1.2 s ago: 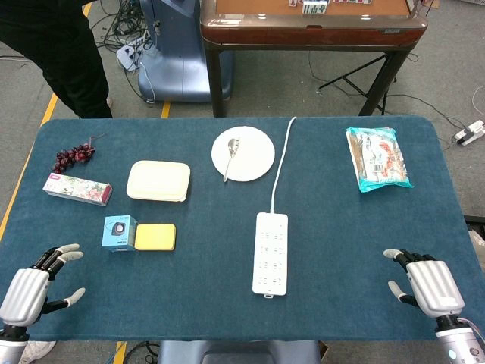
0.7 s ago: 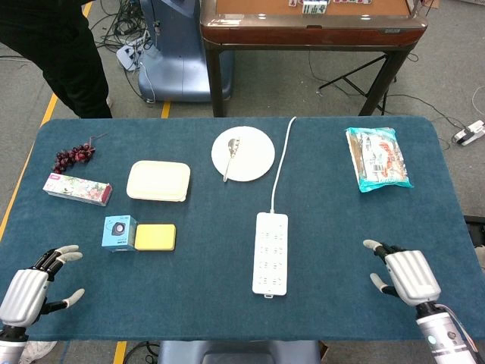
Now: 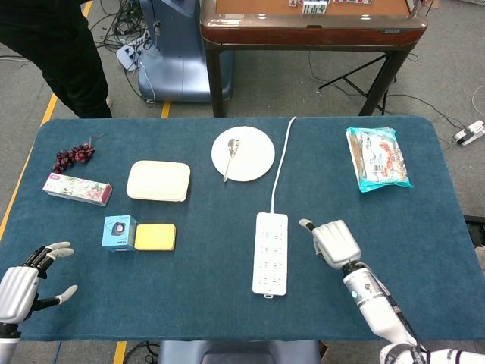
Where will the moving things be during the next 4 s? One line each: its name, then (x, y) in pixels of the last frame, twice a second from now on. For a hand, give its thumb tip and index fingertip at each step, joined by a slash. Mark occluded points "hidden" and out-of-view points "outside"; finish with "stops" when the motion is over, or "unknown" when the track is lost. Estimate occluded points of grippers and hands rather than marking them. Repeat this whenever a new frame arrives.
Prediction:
right robot hand: (315, 241)/(300, 222) (293, 245)/(278, 224) (290, 243)/(274, 222) (289, 243)/(274, 222) (289, 243)/(274, 222) (289, 243)/(274, 222) (289, 243)/(274, 222) (326, 247)/(311, 219) (376, 264)/(368, 231)

